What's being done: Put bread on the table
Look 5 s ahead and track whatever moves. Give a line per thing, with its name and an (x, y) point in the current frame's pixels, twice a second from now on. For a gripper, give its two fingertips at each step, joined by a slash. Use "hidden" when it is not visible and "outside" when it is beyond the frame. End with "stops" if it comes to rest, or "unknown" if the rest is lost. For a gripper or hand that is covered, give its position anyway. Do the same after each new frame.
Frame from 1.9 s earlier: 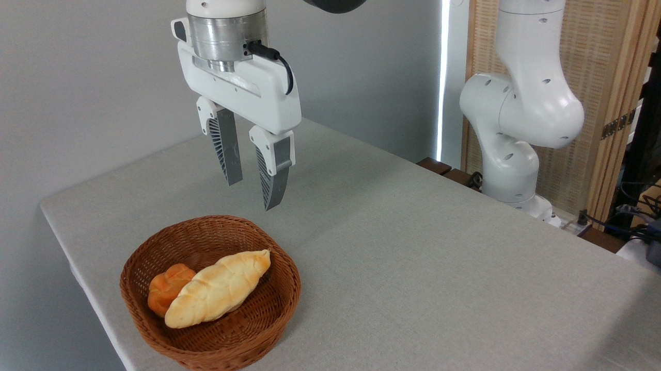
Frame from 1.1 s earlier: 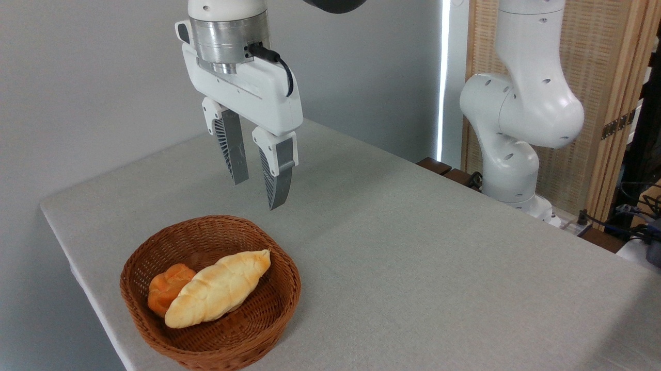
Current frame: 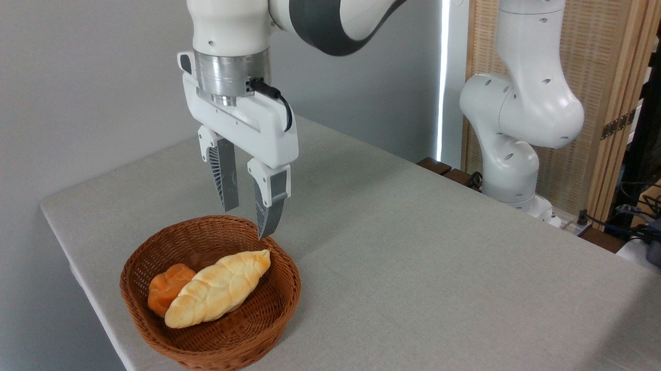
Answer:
long braided bread loaf: (218, 289) (218, 289) (218, 289) (218, 288) (218, 289) (218, 291) (217, 292) (215, 292) (213, 293) (205, 290) (211, 266)
robot gripper: (230, 209)/(264, 238) (217, 238)/(254, 268) (222, 267)/(257, 294) (222, 268)/(256, 296) (224, 270)/(257, 298) (227, 272)/(258, 300) (229, 272)/(256, 297) (230, 273)/(253, 293) (231, 272)/(250, 289) (223, 265)/(241, 282) (228, 240)/(247, 257)

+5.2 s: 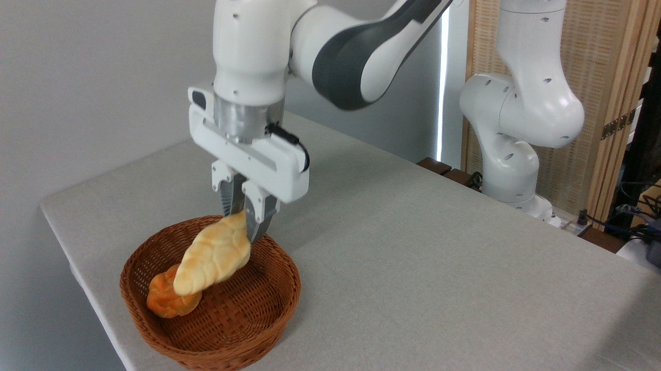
long braided bread loaf: (217, 251) (256, 200) (291, 199) (303, 204) (304, 204) (304, 203) (309, 214) (318, 233) stops
robot gripper: (233, 225)/(254, 243) (270, 177)/(289, 194) (306, 180)/(321, 196) (317, 185)/(333, 202) (317, 187)/(334, 204) (316, 185)/(335, 206) (314, 183)/(336, 208) (313, 183)/(336, 210) (291, 173)/(318, 199) (260, 172)/(299, 196) (251, 181)/(292, 203)

